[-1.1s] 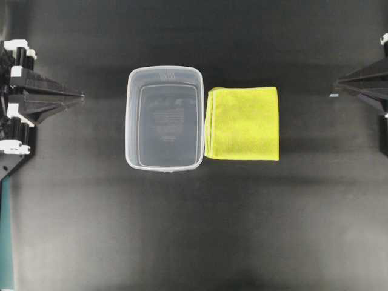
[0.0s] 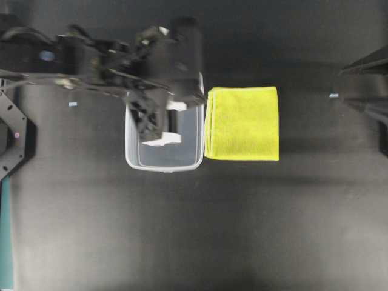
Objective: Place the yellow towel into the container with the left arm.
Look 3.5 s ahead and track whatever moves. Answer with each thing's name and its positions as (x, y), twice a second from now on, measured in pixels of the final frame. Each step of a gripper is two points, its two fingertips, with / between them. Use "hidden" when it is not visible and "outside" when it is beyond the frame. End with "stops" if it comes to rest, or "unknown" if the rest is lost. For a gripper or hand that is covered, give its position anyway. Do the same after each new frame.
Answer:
yellow towel: (242, 124) (242, 124) (242, 124) (247, 122) (253, 120) (237, 119) (206, 120) (175, 121)
robot's left gripper: (207, 95)/(207, 99) (246, 81)/(245, 123) (247, 98)/(246, 137) (241, 111)/(242, 139) (253, 122)/(252, 128) (205, 94)/(204, 102) (169, 105)/(169, 112) (168, 107)/(168, 114)
robot's right gripper: (348, 103)/(345, 65) (364, 108)/(359, 58) (384, 103)/(380, 50) (384, 102)/(380, 50) (387, 102)/(383, 50) (387, 100)/(384, 49) (387, 93)/(386, 41) outside

